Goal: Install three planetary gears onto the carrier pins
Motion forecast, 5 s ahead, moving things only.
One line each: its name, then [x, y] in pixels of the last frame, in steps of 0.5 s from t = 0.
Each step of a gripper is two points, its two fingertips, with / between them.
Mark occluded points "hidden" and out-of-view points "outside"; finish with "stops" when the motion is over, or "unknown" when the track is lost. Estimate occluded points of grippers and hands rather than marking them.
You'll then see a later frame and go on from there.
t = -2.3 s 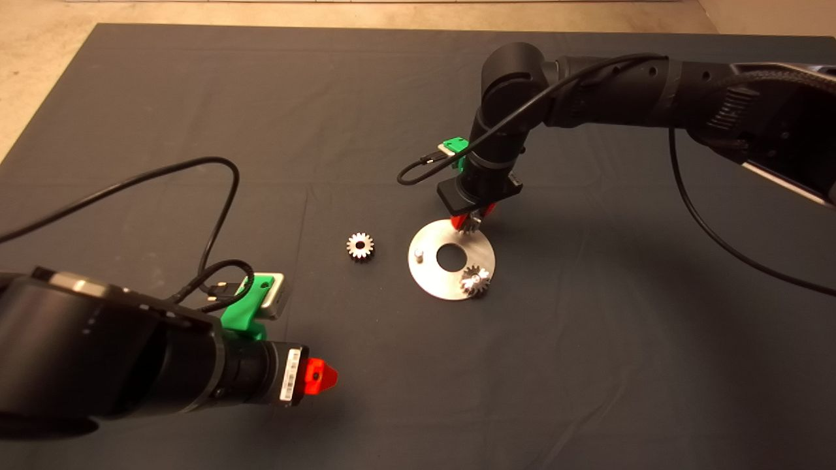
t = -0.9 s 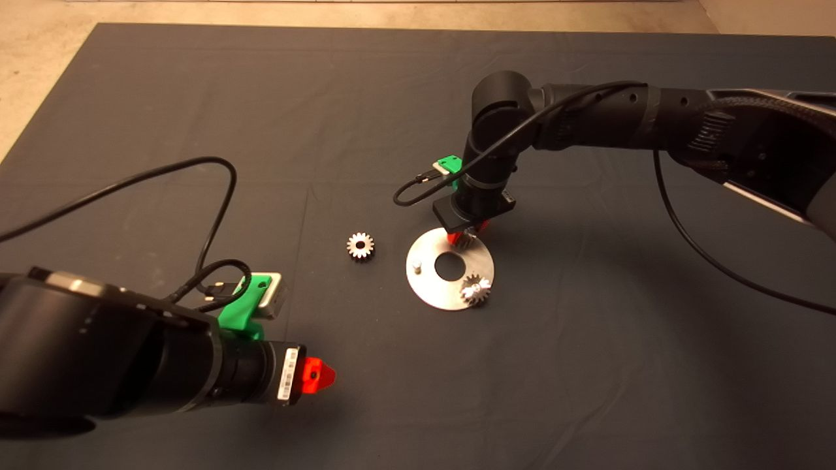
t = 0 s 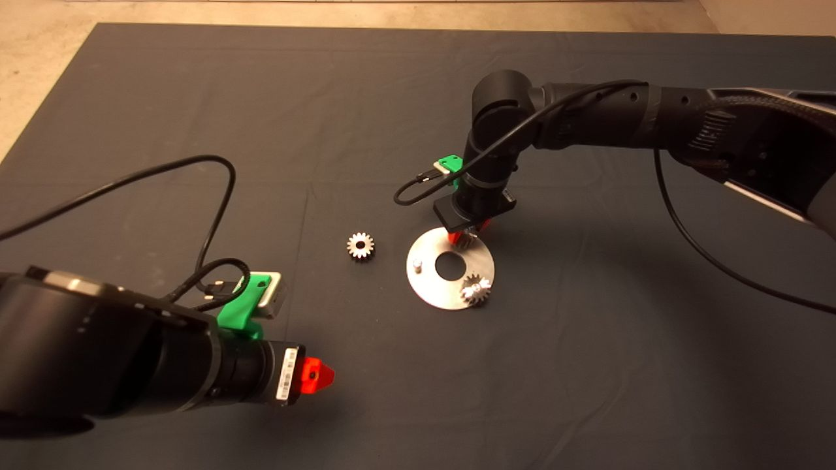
robot's left gripper: [250, 369]/[324, 372] [250, 370]/[323, 374] [249, 368]/[323, 371] [248, 367]/[322, 371] [247, 370]/[320, 375] [244, 374]/[317, 384] [260, 328]/[326, 342] [278, 286]/[340, 300] [321, 268]/[379, 283] [330, 261]/[388, 276] [332, 245]/[389, 261]
robot's right gripper: [456, 239]/[474, 232] [454, 236]/[476, 227] [451, 237]/[481, 225] [453, 212]/[490, 197] [513, 211]/[559, 195] [633, 286]/[689, 269] [670, 299]/[731, 283] [675, 288]/[738, 273] stops

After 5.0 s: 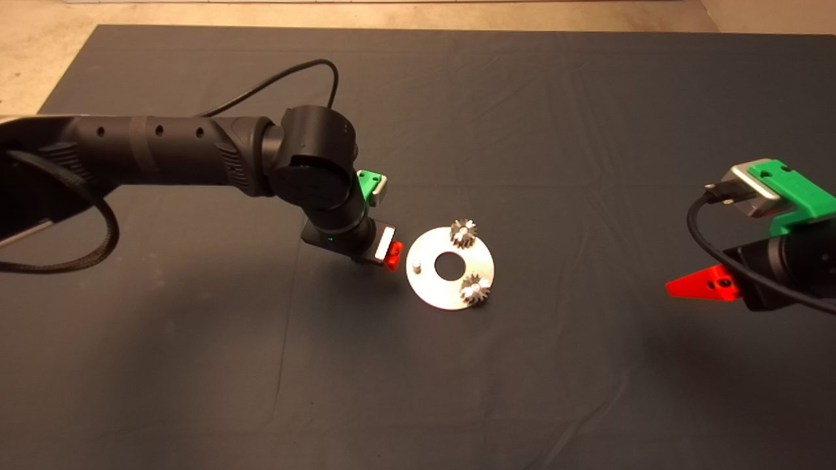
robot's left gripper: [332, 245]/[389, 261] [333, 233]/[390, 249] [331, 225]/[387, 242] [331, 228]/[386, 245] [332, 235]/[387, 251] [332, 241]/[386, 256] [332, 235]/[381, 248] [336, 234]/[379, 245] [340, 239]/[378, 248] [343, 237]/[375, 245] [347, 241]/[373, 248]

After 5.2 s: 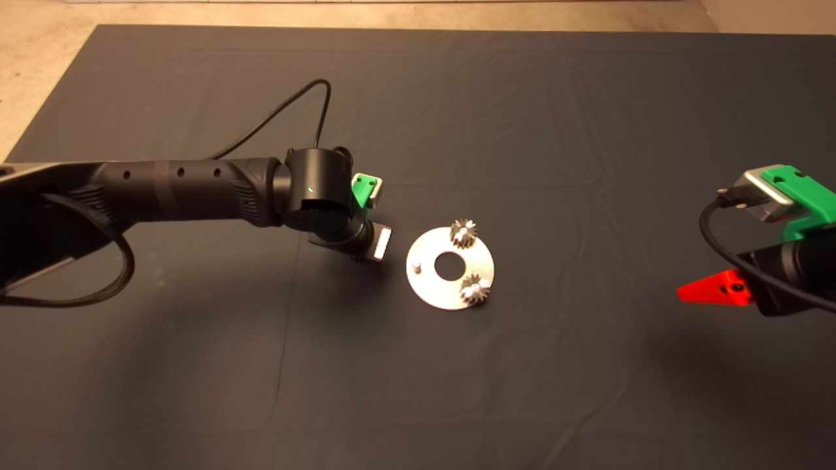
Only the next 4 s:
robot's left gripper: [349, 243]/[372, 249] [351, 243]/[370, 248] [355, 248]/[373, 253] [367, 263]/[384, 269] [388, 260]/[406, 266] [406, 258]/[424, 265] [412, 253]/[429, 259] stops
robot's right gripper: [688, 293]/[752, 278] [691, 293]/[756, 278] [694, 293]/[758, 278] [695, 294]/[759, 279] [695, 295]/[759, 279] [696, 295]/[760, 280] [700, 296]/[764, 281] stops

